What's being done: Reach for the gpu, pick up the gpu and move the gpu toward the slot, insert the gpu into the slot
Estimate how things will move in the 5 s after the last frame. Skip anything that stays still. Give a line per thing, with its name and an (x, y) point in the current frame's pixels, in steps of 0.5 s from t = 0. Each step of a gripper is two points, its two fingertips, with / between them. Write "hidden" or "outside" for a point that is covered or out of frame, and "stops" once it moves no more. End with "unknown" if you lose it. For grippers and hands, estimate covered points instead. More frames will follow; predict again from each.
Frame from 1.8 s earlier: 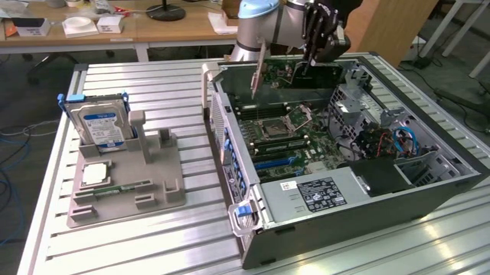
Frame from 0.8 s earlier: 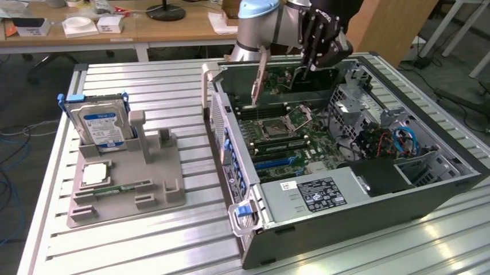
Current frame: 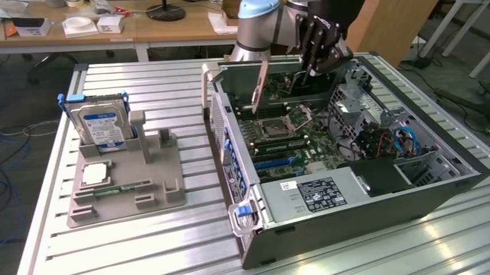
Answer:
graphics card: (296, 85) (296, 88) (295, 92) (295, 95) (295, 98) (295, 102) (295, 106) (294, 110) (294, 113) (294, 115) (292, 118)
gripper: (308, 93)/(312, 99) (308, 96)/(312, 102) (307, 99)/(311, 106) (307, 102)/(311, 108) (306, 105)/(310, 112) (305, 109)/(309, 116) (305, 114)/(309, 120) (304, 118)/(308, 125) (304, 121)/(308, 128) (304, 124)/(307, 130) (304, 127)/(307, 134)

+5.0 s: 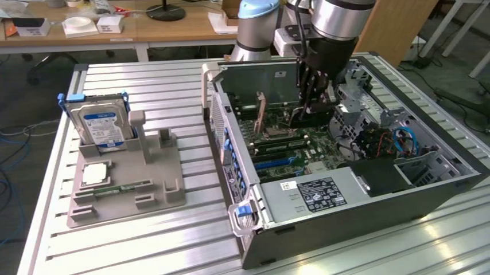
graphics card: (292, 118) (292, 122) (291, 126) (289, 130) (288, 133) (287, 136) (287, 138) (285, 141) (283, 143) (281, 145) (279, 148)
gripper: (304, 127)/(307, 134) (303, 130)/(306, 137) (301, 134)/(304, 141) (300, 138)/(303, 144) (299, 141)/(302, 148) (298, 144)/(300, 150) (296, 146)/(299, 152) (294, 148)/(297, 154) (290, 150)/(293, 157) (287, 153)/(290, 159) (284, 155)/(286, 161)

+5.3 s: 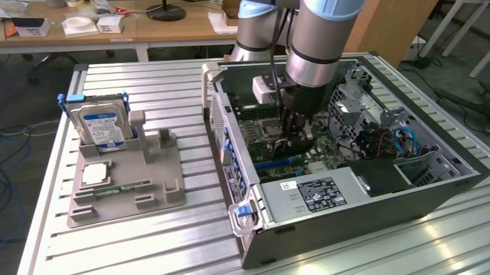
gripper: (283, 157)/(286, 163) (282, 158)/(284, 165) (279, 159)/(282, 165) (279, 159)/(282, 165) (278, 159)/(281, 165) (278, 160)/(280, 167) stops

